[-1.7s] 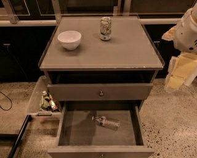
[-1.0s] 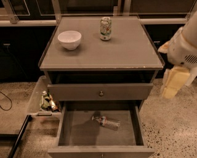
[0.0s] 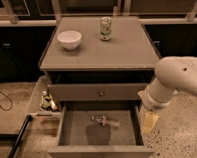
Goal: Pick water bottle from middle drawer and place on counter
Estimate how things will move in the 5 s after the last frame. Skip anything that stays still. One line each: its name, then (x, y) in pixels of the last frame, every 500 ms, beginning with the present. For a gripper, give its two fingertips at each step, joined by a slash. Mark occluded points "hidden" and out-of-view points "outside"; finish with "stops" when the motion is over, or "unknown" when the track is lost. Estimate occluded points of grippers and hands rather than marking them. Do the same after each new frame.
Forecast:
robot gripper with yellow fingers: (138, 94)/(144, 135) (136, 98)/(142, 138) (134, 102)/(138, 141) (132, 106)/(133, 144) (129, 108)/(128, 144) (128, 108)/(126, 143) (126, 107)/(123, 141) (121, 107)/(117, 138) (116, 108)/(111, 136) (114, 110)/(110, 135) (113, 112)/(108, 135)

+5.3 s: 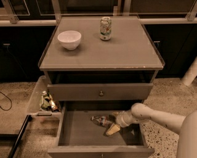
clear plastic water bottle: (106, 122) (106, 122) (106, 122) (109, 123) (113, 124) (118, 113) (123, 102) (122, 89) (121, 76) (119, 60) (120, 49)
robot gripper with yellow fingers: (112, 113)/(107, 134) (109, 118)/(106, 130) (109, 118)/(107, 129) (113, 118)/(111, 130) (117, 118)/(115, 131) (123, 107)/(121, 120) (129, 95)/(128, 110) (128, 81)/(127, 97) (127, 67)/(127, 84) (125, 51)/(126, 69) (125, 40)/(127, 58)

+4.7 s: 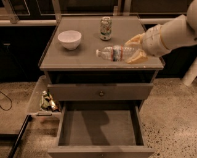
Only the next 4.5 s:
clear plastic water bottle: (119, 53) (120, 47) (120, 42) (119, 39) (120, 36) (122, 39) (122, 42) (122, 44) (123, 45) (124, 47)
robot gripper with yellow fingers: (125, 44)/(126, 62) (126, 38)/(127, 56) (125, 34)/(126, 51) (124, 32)/(124, 47) (126, 30)/(124, 45) (127, 33)/(124, 47) (127, 37)/(124, 49) (127, 39)/(124, 51) (129, 36)/(125, 54) (132, 33)/(125, 58)

